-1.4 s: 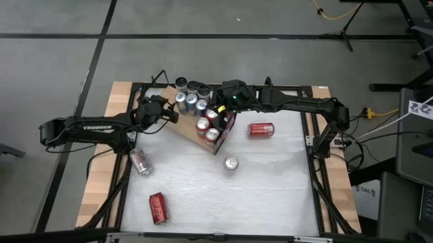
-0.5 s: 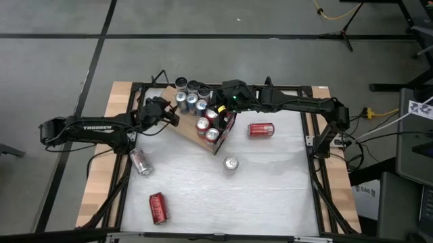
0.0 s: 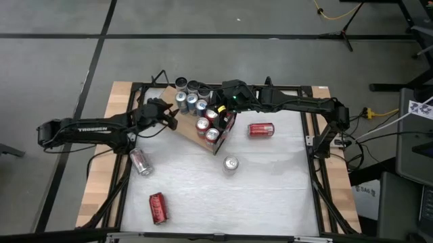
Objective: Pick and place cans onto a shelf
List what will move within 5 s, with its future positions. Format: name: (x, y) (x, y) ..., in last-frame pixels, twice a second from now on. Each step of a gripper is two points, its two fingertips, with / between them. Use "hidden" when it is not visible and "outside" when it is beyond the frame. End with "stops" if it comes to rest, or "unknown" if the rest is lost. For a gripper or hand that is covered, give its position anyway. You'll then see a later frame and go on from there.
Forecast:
robot's left gripper: (174, 105)/(179, 109) (177, 125)/(180, 130) (177, 136)/(179, 141) (178, 137)/(179, 143) (178, 137)/(179, 142) (178, 135)/(180, 140) (177, 133)/(181, 143) (177, 133)/(181, 143) (180, 127)/(184, 135) (181, 141)/(183, 144) (174, 159)/(185, 162)
robot's right gripper: (207, 106)/(207, 106) (206, 106)/(206, 106) (205, 112)/(208, 101) (204, 114)/(208, 100) (206, 115)/(209, 101) (206, 115)/(209, 101) (206, 115)/(209, 101) (229, 109)/(232, 93) (239, 108)/(240, 94) (230, 115)/(232, 99) (232, 116)/(234, 101)

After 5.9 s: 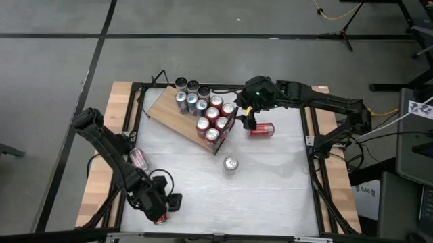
robot's left gripper: (160, 209)/(176, 209) (158, 214)/(173, 216) (145, 208)/(162, 207) (148, 208)/(165, 207) (153, 204)/(169, 203) (153, 204)/(169, 204) (155, 202)/(171, 202) (155, 202)/(171, 202) stops

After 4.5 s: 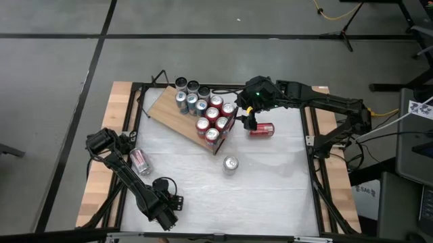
red soda can: hidden hidden (169, 184) (176, 162) (180, 141) (175, 128) (173, 120) (175, 119) (177, 119) (179, 119) (180, 117)
robot's left gripper: (157, 200)/(173, 201) (158, 201)/(173, 202) (173, 189)/(185, 190) (185, 158)/(196, 161) (177, 133)/(189, 137) (168, 114)/(181, 119) (167, 114)/(179, 118) (172, 113)/(184, 115) (176, 119)/(187, 123) (170, 107)/(181, 114) (179, 104)/(187, 112)
robot's right gripper: (234, 118)/(235, 103) (234, 118)/(235, 103) (234, 118)/(235, 103) (234, 118)/(235, 103) (233, 117)/(234, 102) (231, 116)/(233, 101) (215, 114)/(216, 98) (210, 111)/(211, 95) stops

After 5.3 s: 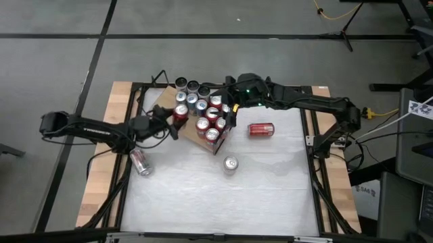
red soda can: (181, 115) (183, 116) (187, 118) (191, 119) stops
robot's left gripper: (181, 108)/(187, 117) (181, 111)/(189, 119) (186, 111)/(194, 118) (189, 112)/(198, 120) (189, 112)/(198, 121) (189, 112)/(198, 120) (189, 109)/(198, 117) (186, 103)/(196, 112) (176, 95)/(186, 105) (176, 107)/(183, 119) (169, 110)/(178, 119)
robot's right gripper: (210, 112)/(211, 96) (201, 113)/(202, 97) (200, 113)/(201, 97) (200, 113)/(201, 97) (200, 113)/(201, 97) (200, 113)/(201, 97) (200, 113)/(201, 97) (201, 113)/(201, 98) (199, 115)/(200, 100) (191, 124)/(192, 108) (188, 122)/(191, 107)

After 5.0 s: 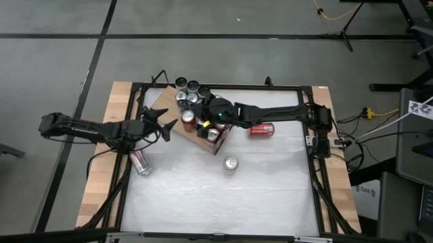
robot's right gripper: (188, 122)/(191, 107) (188, 123)/(191, 108) (190, 120)/(194, 106) (192, 118)/(197, 104) (192, 117)/(197, 104) (202, 118)/(205, 102) (241, 122)/(244, 106) (264, 134)/(267, 120) (260, 132)/(262, 120) (260, 136)/(262, 124) (260, 137)/(261, 125)

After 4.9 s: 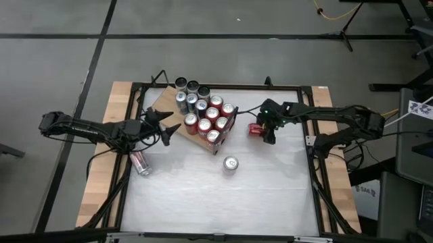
red soda can: (261, 130) (261, 132) (260, 132) (261, 133) (261, 133) (259, 129) (250, 124) (235, 123) (215, 134) (197, 147) (193, 151)
robot's left gripper: (174, 113)/(181, 124) (174, 113)/(181, 124) (174, 113)/(181, 124) (174, 113)/(181, 124) (175, 114)/(181, 125) (175, 114)/(181, 124) (175, 114)/(181, 124) (178, 114)/(181, 125) (181, 126)/(179, 142) (179, 137)/(175, 155) (185, 138)/(181, 157)
robot's right gripper: (260, 137)/(261, 125) (261, 139)/(262, 128) (261, 139)/(261, 127) (261, 140)/(262, 126) (261, 138)/(262, 128) (257, 136)/(259, 126) (260, 124)/(262, 113) (242, 122)/(242, 109) (215, 142)/(213, 128) (197, 158)/(195, 143) (192, 158)/(191, 144)

